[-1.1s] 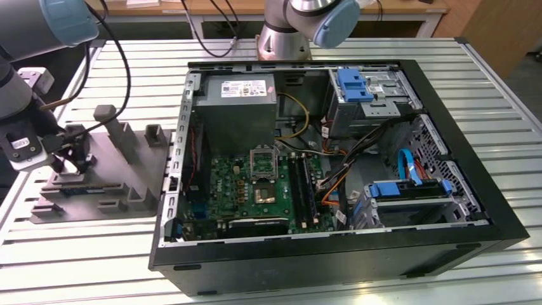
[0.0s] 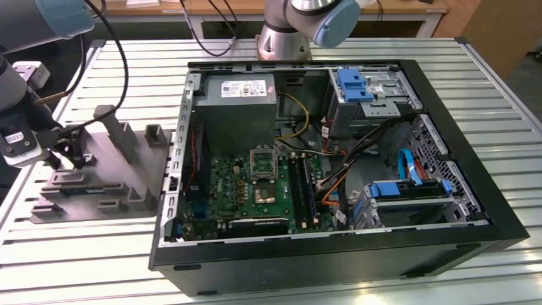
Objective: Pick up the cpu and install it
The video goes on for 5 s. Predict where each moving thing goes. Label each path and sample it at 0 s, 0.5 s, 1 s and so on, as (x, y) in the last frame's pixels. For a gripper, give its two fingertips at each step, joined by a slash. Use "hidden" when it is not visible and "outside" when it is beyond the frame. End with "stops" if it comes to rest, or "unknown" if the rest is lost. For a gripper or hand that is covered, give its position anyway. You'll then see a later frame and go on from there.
silver square CPU chip: (66, 163) (65, 162) (65, 161) (63, 160) (61, 158) (60, 157) (58, 155) (57, 154) stops
gripper: (84, 169)/(64, 170) (84, 169)/(63, 170) (83, 168)/(63, 169) (82, 168)/(62, 168) (80, 165)/(59, 166) (78, 163)/(57, 164) (77, 162)/(56, 163) (76, 161)/(55, 162) stops

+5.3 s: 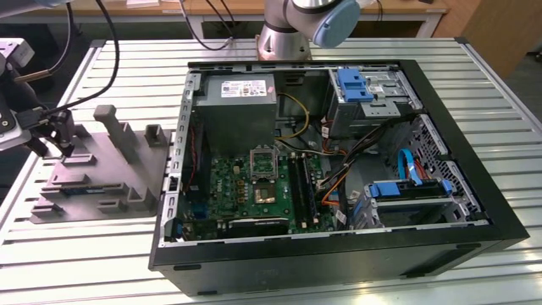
silver square CPU chip: (53, 151) (52, 148) (50, 146) (48, 145) (47, 143) (46, 143) (46, 142) (45, 141) (43, 139) (40, 136) (37, 133)
gripper: (73, 157)/(51, 158) (71, 156)/(49, 156) (69, 153)/(47, 154) (67, 152)/(45, 152) (66, 150)/(44, 151) (65, 150)/(43, 150) (65, 149)/(42, 150) (64, 148)/(41, 149) (62, 147)/(40, 147) (60, 144)/(37, 145) (56, 140)/(33, 141)

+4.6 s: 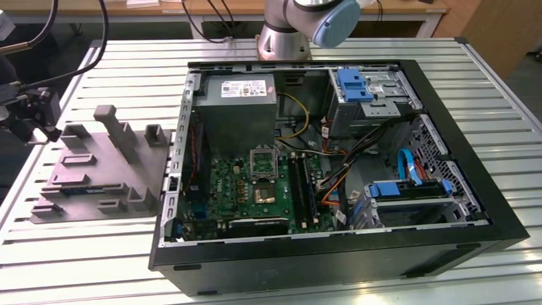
silver square CPU chip: (40, 136) (37, 132) (34, 130) (33, 129) (32, 128) (31, 127) (28, 124) (26, 122) (23, 119) (19, 115) (14, 110)
gripper: (59, 143)/(36, 144) (56, 140)/(32, 141) (54, 138)/(31, 139) (54, 137)/(30, 138) (53, 137)/(29, 138) (51, 135)/(27, 136) (50, 134)/(26, 134) (48, 131)/(23, 132) (45, 128)/(20, 129) (41, 125)/(16, 126) (36, 120)/(11, 120)

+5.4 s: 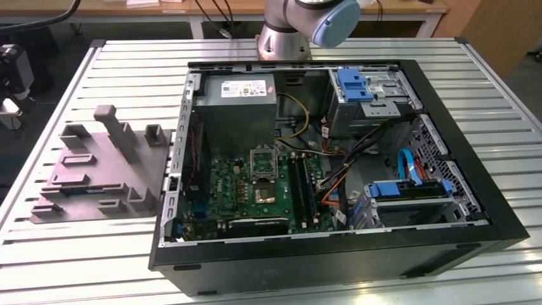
silver square CPU chip: (10, 106) (4, 101) (2, 97) (0, 95) stops
gripper: (32, 115)/(6, 116) (27, 110)/(0, 111) (23, 105)/outside (20, 103)/outside (20, 103)/outside (22, 103)/outside (23, 103)/outside stops

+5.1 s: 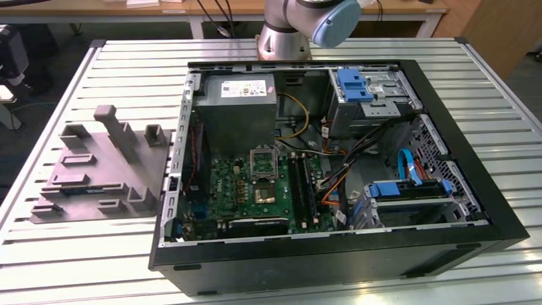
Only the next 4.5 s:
silver square CPU chip: (4, 93) (5, 93) (7, 92) (8, 92) (9, 92) (10, 92) (13, 92) (16, 91) (19, 91) (13, 85)
gripper: (27, 103)/outside (28, 103)/(1, 104) (29, 103)/(2, 104) (31, 103)/(3, 103) (31, 103)/(4, 103) (33, 103)/(5, 103) (34, 103)/(7, 103) (40, 102)/(13, 103) (40, 101)/(13, 102) (35, 95)/(7, 96)

